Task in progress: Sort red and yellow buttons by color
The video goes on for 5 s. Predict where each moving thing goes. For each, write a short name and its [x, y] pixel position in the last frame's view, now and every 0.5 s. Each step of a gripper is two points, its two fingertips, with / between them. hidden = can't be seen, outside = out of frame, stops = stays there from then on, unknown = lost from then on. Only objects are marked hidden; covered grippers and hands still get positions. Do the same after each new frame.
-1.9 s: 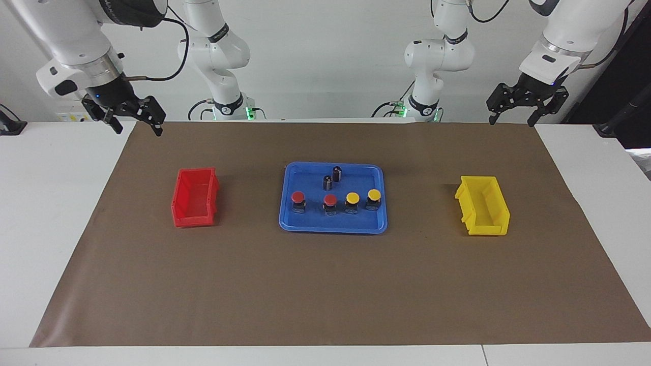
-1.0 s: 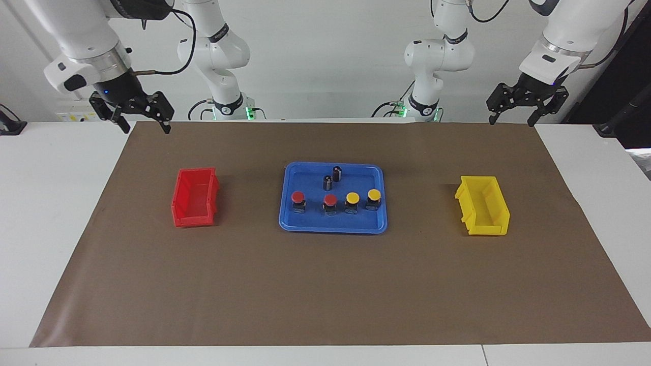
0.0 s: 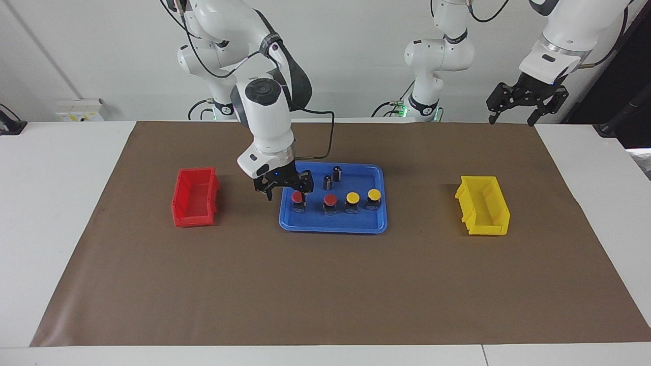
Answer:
red push button: [298, 201] [298, 201] [298, 201] [298, 201] [298, 201] [275, 192] [225, 176] [185, 168] [193, 179] [197, 185] [198, 184]
robot's left gripper: [494, 122]/[530, 123] [494, 122]/[530, 123] [494, 122]/[530, 123] [494, 122]/[530, 123] [504, 121]/[539, 121] [473, 145]/[507, 144] [401, 188]/[430, 186] [372, 196]/[397, 193] [366, 197]/[389, 194] [369, 199]/[385, 196] [364, 200]/[378, 198]
robot's right gripper: [272, 199]/[303, 200] [280, 202]/[307, 202] [284, 202]/[307, 201] [285, 203]/[305, 201] [287, 201]/[306, 200] [291, 198]/[303, 197] [209, 173]/[223, 171] [176, 167]/[189, 165] [185, 182]/[197, 180] [190, 184]/[202, 183] [186, 184]/[204, 181]

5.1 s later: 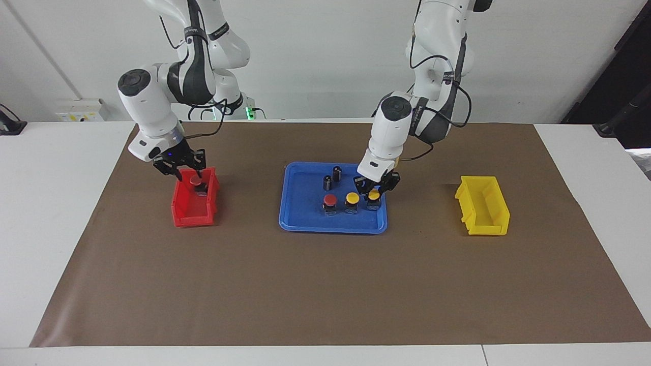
red push button: [330, 204] [330, 204] [330, 204] [330, 204] [330, 204] [330, 204] [325, 202] [236, 180] [192, 182] [193, 193] [196, 199]
yellow push button: [373, 199] [419, 156] [505, 174] [493, 190] [483, 199] stops
yellow push button: [352, 202] [352, 202] [352, 202] [352, 202] [352, 202] [352, 202] [352, 202] [352, 202] [352, 202] [353, 203] [384, 205]
robot's left gripper: [366, 200]/[377, 198] [414, 150]/[428, 148] [505, 173]/[517, 171] [487, 188]/[499, 186] [477, 198]/[488, 197] [473, 199]/[489, 197] [487, 183]/[506, 181] [416, 182]/[446, 180] [340, 194]/[366, 190] [344, 205]/[362, 201] [356, 201]/[368, 198]
robot's right gripper: [182, 180]/[200, 177] [186, 154]/[210, 151] [285, 173]/[311, 173] [321, 199]/[344, 199] [319, 204]/[340, 204] [322, 204]/[340, 203] [318, 201]/[331, 201] [228, 176]/[243, 176] [181, 181]/[195, 179] [186, 193]/[199, 191] [190, 199]/[203, 197]

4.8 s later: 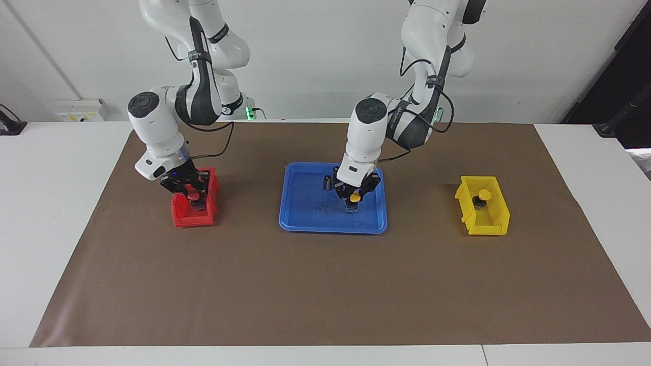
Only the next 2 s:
yellow push button: [353, 202] [433, 208] [485, 213] [494, 215] [490, 216]
robot's left gripper: [347, 204]/[359, 201] [418, 204]/[431, 202] [490, 211]/[502, 207] stops
robot's right gripper: [189, 198]/[202, 197] [191, 200]/[203, 199] [182, 196]/[202, 193] [147, 154]/[181, 150] [117, 125]/[155, 122]

